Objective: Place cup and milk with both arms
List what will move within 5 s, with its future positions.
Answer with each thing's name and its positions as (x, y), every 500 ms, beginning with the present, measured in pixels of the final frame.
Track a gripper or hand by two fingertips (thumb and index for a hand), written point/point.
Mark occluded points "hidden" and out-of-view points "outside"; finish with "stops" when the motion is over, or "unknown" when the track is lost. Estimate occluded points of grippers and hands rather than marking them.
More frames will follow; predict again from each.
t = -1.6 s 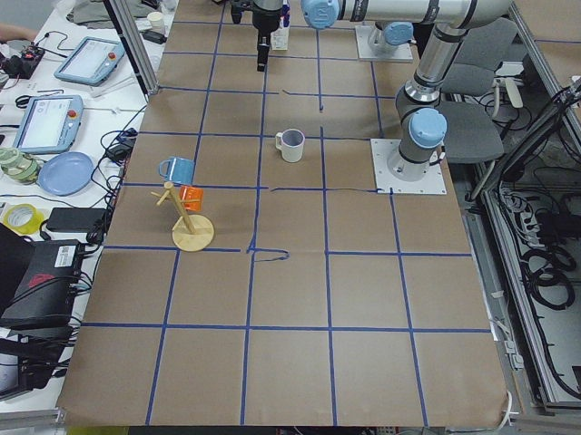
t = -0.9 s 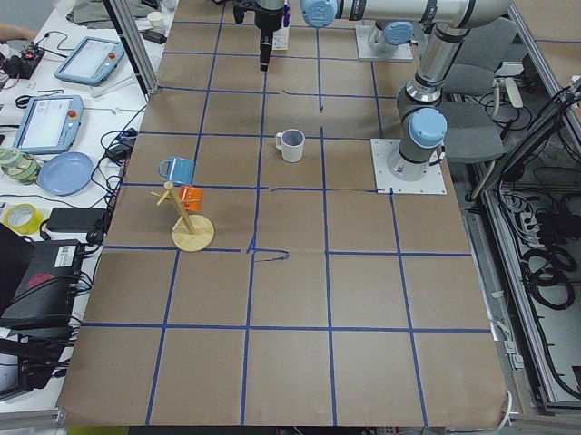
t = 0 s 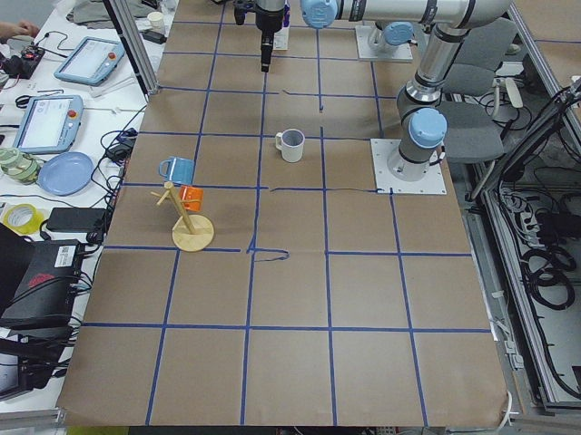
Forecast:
white mug: (291, 146) (291, 146) (291, 146) (291, 146) (291, 146) (292, 146) (292, 146) (293, 146) (291, 128) (290, 100) (294, 93)
left gripper: (265, 73)/(265, 67) (266, 73)/(266, 68) (266, 73)/(267, 68) (272, 86)/(272, 80) (283, 127)/(282, 121) (291, 146)/(290, 139) (293, 149)/(292, 143) (296, 153)/(294, 146) (296, 134)/(294, 129) (298, 106)/(296, 101) (302, 98)/(300, 94)

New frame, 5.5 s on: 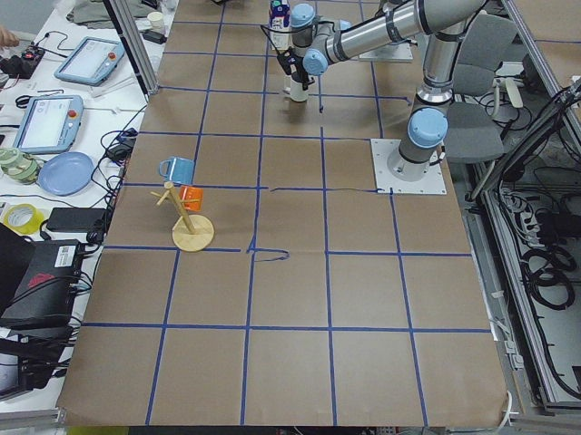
blue and white milk carton: (280, 25) (280, 25) (280, 25) (279, 24) (278, 21) (280, 25) (285, 39) (291, 53) (297, 59) stops
left gripper: (306, 90)/(303, 86) (298, 91)/(296, 86) (289, 91)/(288, 85) (278, 86)/(278, 80) (267, 79)/(267, 73) (261, 75)/(261, 69) stops
human hand: (12, 45)/(19, 42) (19, 50)/(29, 48) stops

